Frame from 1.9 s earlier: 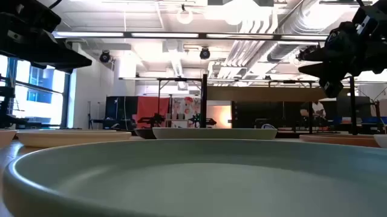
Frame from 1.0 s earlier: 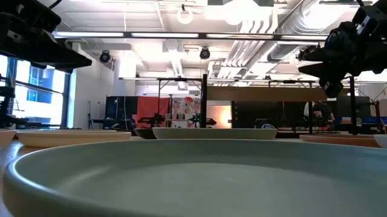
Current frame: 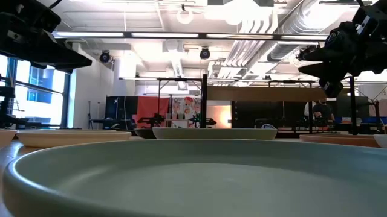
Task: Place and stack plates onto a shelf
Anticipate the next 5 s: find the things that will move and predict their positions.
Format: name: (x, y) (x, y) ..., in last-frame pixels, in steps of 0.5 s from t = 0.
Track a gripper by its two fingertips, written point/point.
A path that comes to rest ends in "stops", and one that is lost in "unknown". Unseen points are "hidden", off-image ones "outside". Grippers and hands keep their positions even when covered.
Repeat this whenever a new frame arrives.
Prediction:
robot's left gripper: (91, 62)/(86, 60) (92, 63)/(88, 61) (92, 63)/(88, 61) (92, 63)/(88, 61) (96, 57)/(93, 55) (99, 35)/(96, 31) (100, 24)/(98, 19) (100, 29)/(99, 23) (101, 32)/(100, 26) stops
robot's right gripper: (304, 62)/(300, 70) (304, 62)/(300, 70) (304, 62)/(300, 70) (304, 62)/(300, 70) (296, 61)/(295, 70) (293, 49)/(292, 58) outside (266, 3)/(269, 13) (264, 9)/(273, 20) (305, 31)/(321, 39) (350, 65)/(373, 70)

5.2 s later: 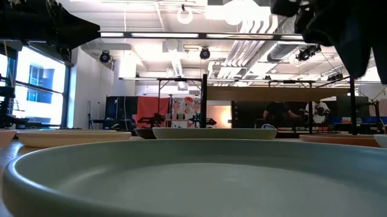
white plate: (382, 141) hidden hidden hidden (375, 120) (357, 81) (334, 59) (282, 48) (247, 54) (242, 65) (242, 74)
robot's left gripper: (101, 33)/(100, 28) (101, 33)/(100, 28) (101, 33)/(100, 28) (101, 34)/(100, 29) (101, 35)/(100, 30) (101, 35)/(100, 30) (101, 35)/(100, 30) (101, 35)/(100, 29) (101, 36)/(100, 29) (100, 40)/(101, 34) (99, 44)/(100, 39)
robot's right gripper: (359, 87)/(383, 90) (383, 132)/outside outside outside outside (322, 65)/(322, 65) (266, 21)/(266, 21) (245, 20)/(245, 20) (229, 39)/(229, 39) (241, 62)/(241, 62) (244, 75)/(244, 75)

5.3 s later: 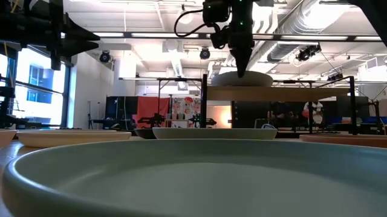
pale green plate: (215, 133) (215, 133) (215, 133) (215, 133) (215, 133) (215, 133) (215, 133) (215, 133) (214, 133) (213, 133) (206, 128)
robot's left gripper: (99, 44)/(100, 39) (99, 44)/(100, 39) (98, 42)/(100, 36) (100, 5)/outside outside (160, 31)/(158, 32) (164, 66)/(159, 68) (159, 101)/(150, 106) (166, 117)/(157, 123) (165, 121)/(156, 127) (157, 126)/(147, 131)
robot's right gripper: (241, 78)/(241, 78) (240, 78)/(240, 78) (239, 73)/(239, 74) (230, 45)/(232, 47) (224, 27)/(228, 31) (223, 18)/(227, 23) (221, 10)/(227, 15) stops

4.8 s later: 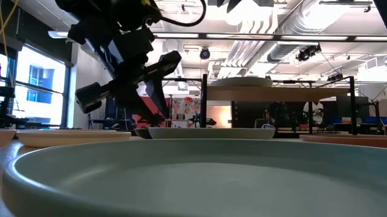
pale green plate: (212, 133) (205, 130) (204, 133) (204, 133) (202, 132) (194, 127) (184, 102) (184, 60) (186, 47) stops
robot's left gripper: (167, 119)/(158, 124) (160, 123)/(151, 129) (149, 110)/(139, 115) (147, 116)/(136, 120) (151, 131)/(140, 136) (143, 138)/(143, 138) (135, 108)/(135, 108) (147, 66)/(147, 66) (153, 57)/(153, 57) (151, 60)/(151, 60) (150, 61)/(150, 61)
robot's right gripper: (221, 8)/(227, 13) (221, 9)/(227, 14) (221, 9)/(227, 14) (221, 9)/(227, 14) (221, 9)/(227, 14) (221, 9)/(228, 14) (221, 10)/(228, 14) (217, 19)/(224, 23) (213, 29)/(220, 32) stops

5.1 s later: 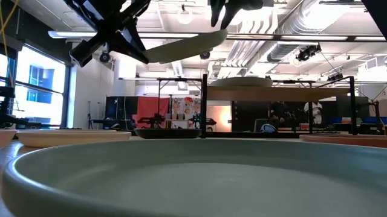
pale green plate: (185, 48) (188, 42) (189, 41) (188, 39) (191, 39) (206, 42) (223, 46) (236, 53) (240, 67) (244, 74) (242, 77)
robot's left gripper: (150, 60)/(150, 61) (154, 56)/(153, 56) (156, 55)/(156, 56) (158, 54)/(155, 57) (154, 43)/(152, 47) (151, 36)/(150, 39) (149, 42)/(149, 44) (148, 48)/(150, 50) (147, 52)/(148, 54) stops
robot's right gripper: (215, 28)/(222, 31) (217, 32)/(221, 34) (219, 34)/(219, 34) (219, 34)/(219, 34) (219, 38)/(219, 38) (229, 39)/(229, 39) (245, 43)/(245, 43) (252, 56)/(252, 56) (258, 72)/(258, 72) (259, 74)/(259, 74) (255, 71)/(259, 74)

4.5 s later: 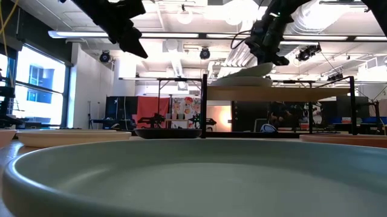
black plate: (168, 133) (168, 133) (168, 133) (168, 133) (168, 133) (168, 133) (165, 130) (158, 112) (158, 73) (164, 48) (167, 39)
robot's left gripper: (145, 54)/(147, 56) (145, 54)/(147, 56) (150, 77)/(151, 77) (158, 109)/(158, 111) (159, 126)/(158, 128) (157, 133)/(155, 136) (156, 137)/(156, 137) (150, 111)/(150, 111) (135, 72)/(135, 72) (133, 53)/(133, 53) (132, 47)/(132, 48)
robot's right gripper: (259, 74)/(259, 74) (255, 71)/(259, 74) (245, 49)/(248, 54) (232, 27)/(234, 33) (232, 26)/(233, 32) (232, 27)/(235, 33) (233, 30)/(236, 35) (232, 28)/(235, 33) (225, 25)/(230, 30) (218, 22)/(224, 27) (209, 26)/(216, 31)

